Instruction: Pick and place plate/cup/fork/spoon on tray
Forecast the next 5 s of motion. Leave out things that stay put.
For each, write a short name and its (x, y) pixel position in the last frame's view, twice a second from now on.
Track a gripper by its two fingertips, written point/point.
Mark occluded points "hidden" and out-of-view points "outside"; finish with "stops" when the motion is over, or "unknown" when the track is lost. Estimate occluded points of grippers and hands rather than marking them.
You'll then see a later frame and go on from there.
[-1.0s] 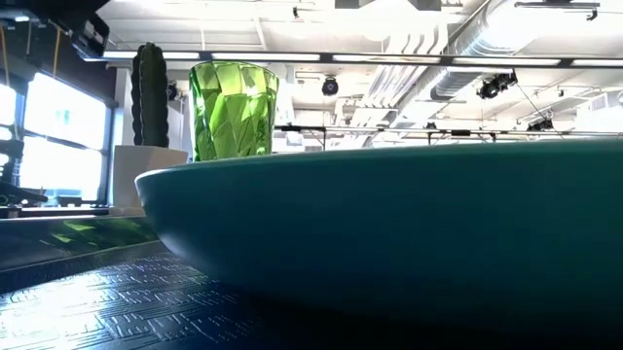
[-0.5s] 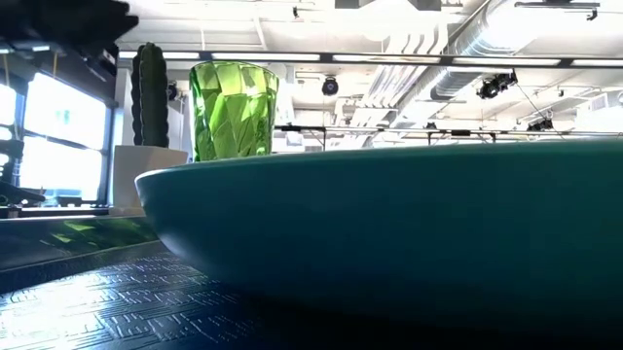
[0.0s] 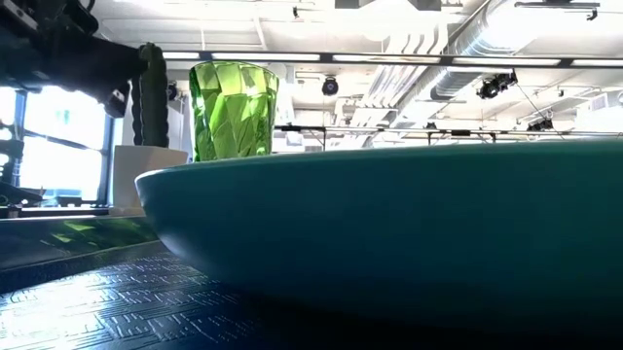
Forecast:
robot's left gripper: (146, 59)/(138, 51) (150, 64)/(143, 56) (150, 71)/(143, 64) stops
robot's right gripper: outside outside outside outside/(537, 5) (529, 60)/(519, 69) (510, 92)/(504, 98) (489, 102)/(488, 106) (484, 106)/(484, 110) stops

